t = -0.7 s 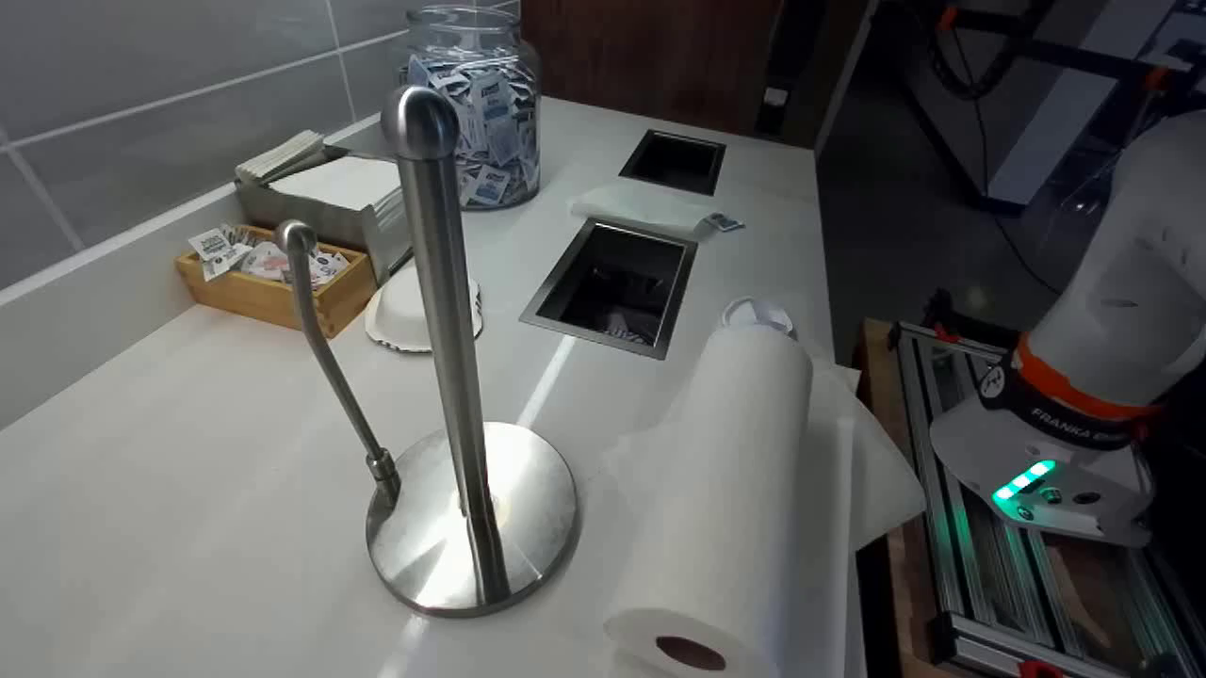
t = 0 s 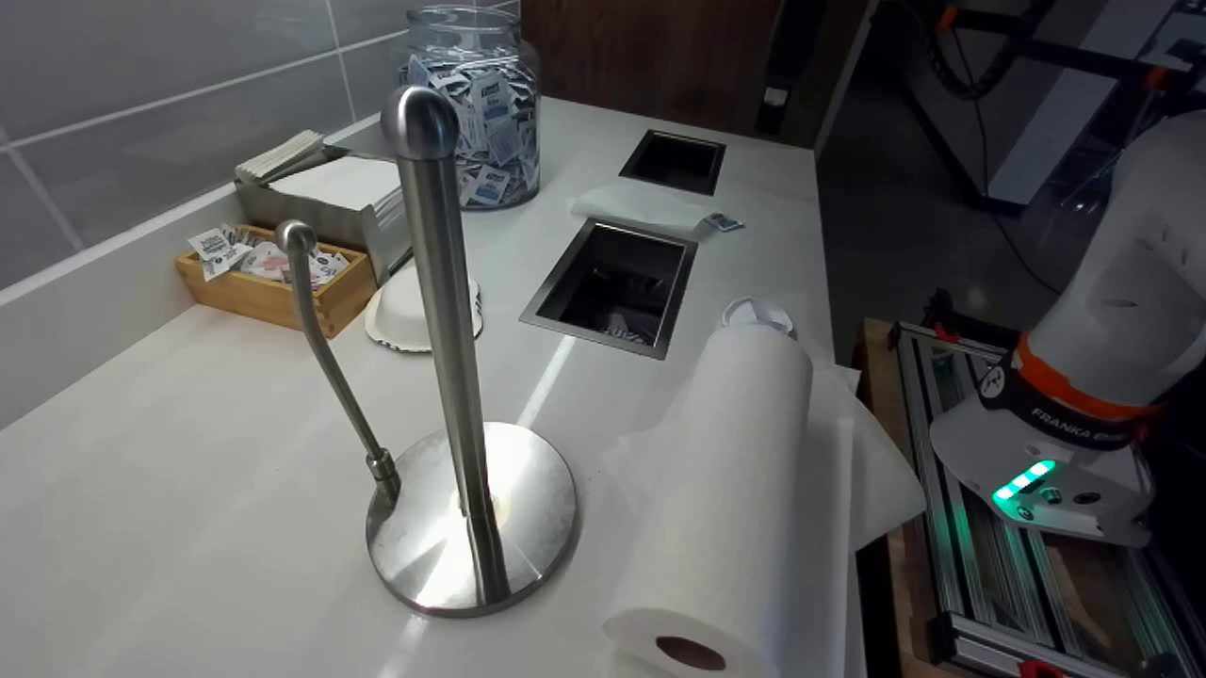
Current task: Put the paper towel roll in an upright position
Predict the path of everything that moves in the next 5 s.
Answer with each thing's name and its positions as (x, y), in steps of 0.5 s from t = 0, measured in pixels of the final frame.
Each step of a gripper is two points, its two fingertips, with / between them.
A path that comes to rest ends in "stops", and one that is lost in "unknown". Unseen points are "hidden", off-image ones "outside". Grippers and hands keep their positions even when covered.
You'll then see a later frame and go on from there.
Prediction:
gripper: (772, 108)/(766, 133) (772, 108)/(766, 133) (772, 108)/(766, 133) (772, 108)/(765, 133) (801, 182)/(797, 197) (832, 278)/(841, 273) (803, 314)/(816, 286) (800, 353)/(815, 332) (786, 369)/(799, 345) (752, 361)/(760, 344) (754, 369)/(764, 352)

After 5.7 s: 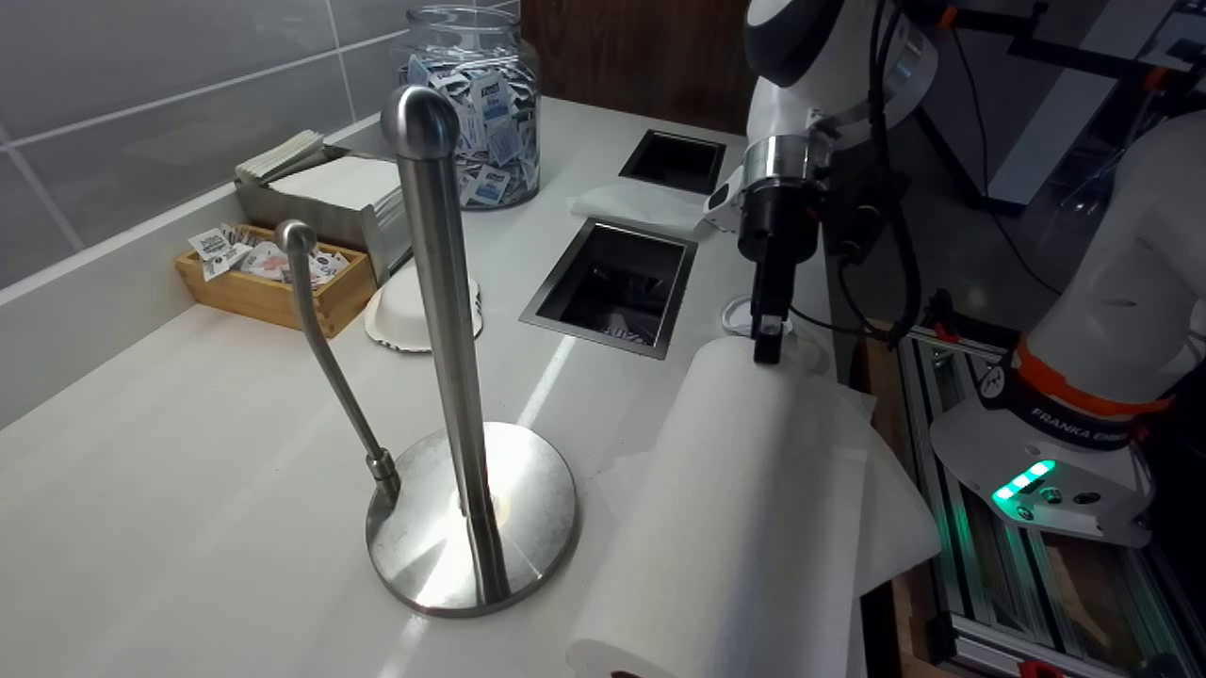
white paper towel roll: (718, 518) (702, 473) (687, 429) (681, 375) (697, 304) (712, 249) (748, 260) (773, 270) (773, 279) (774, 288) (774, 294)
gripper: (764, 379)/(771, 365) (758, 369)/(761, 361) (751, 292)/(757, 285) (774, 210)/(782, 205) (792, 152)/(802, 155) (803, 94)/(815, 106) (855, 101)/(870, 119) (865, 129)/(882, 148) (848, 90)/(901, 150) outside/(942, 28) outside

